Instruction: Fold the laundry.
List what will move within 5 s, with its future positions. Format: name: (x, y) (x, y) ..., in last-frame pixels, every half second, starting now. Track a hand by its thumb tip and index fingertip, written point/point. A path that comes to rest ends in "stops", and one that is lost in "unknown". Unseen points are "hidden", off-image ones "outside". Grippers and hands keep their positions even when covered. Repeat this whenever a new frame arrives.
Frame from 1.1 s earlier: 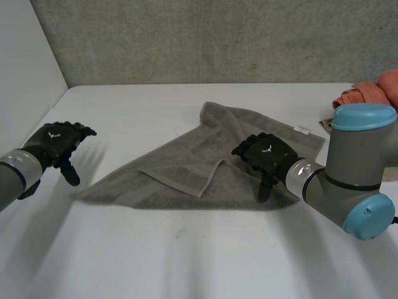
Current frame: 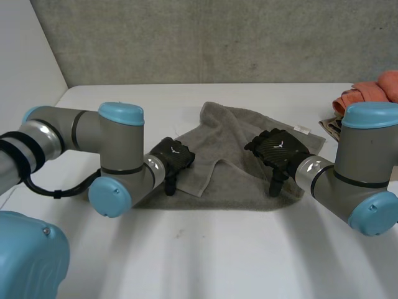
gray towel: (213, 162) (204, 145) (194, 128) (185, 111) (182, 124) (180, 137) (177, 146) (175, 150) stops
left black-gloved robot hand: (170, 192)/(193, 158) (134, 156)/(150, 129) (97, 120)/(107, 99) (61, 84)/(64, 70) (64, 115)/(67, 98) (67, 146)/(71, 125) (69, 173)/(77, 148) (72, 194)/(87, 162) (70, 192)/(84, 168) stops
right black-gloved robot hand: (274, 194)/(246, 148) (295, 149)/(274, 113) (315, 105)/(303, 77) (336, 60)/(331, 42) (303, 105)/(294, 85) (270, 151)/(257, 128) (249, 180)/(234, 154) (247, 185)/(232, 158) (247, 189)/(231, 161) (247, 191)/(230, 162) (247, 192)/(230, 164)

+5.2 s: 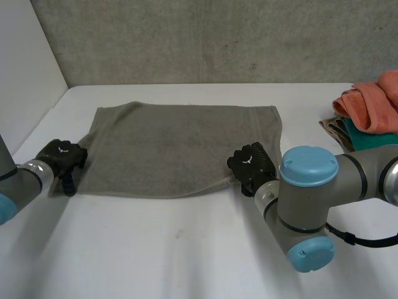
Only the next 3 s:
gray towel: (175, 151) (179, 150) (184, 147) (183, 143) (201, 178) (206, 114) (190, 62)
left black-gloved robot hand: (70, 194)/(82, 166) (66, 167)/(74, 151) (65, 140)/(70, 131) (63, 125)/(67, 116) (67, 192)/(76, 182) (53, 85)/(61, 75) (56, 59)/(60, 49)
right black-gloved robot hand: (247, 193)/(230, 164) (253, 192)/(232, 151) (277, 196)/(260, 155) (286, 183)/(280, 160) (310, 198)/(301, 185) (355, 67)/(348, 55) (325, 62)/(320, 48)

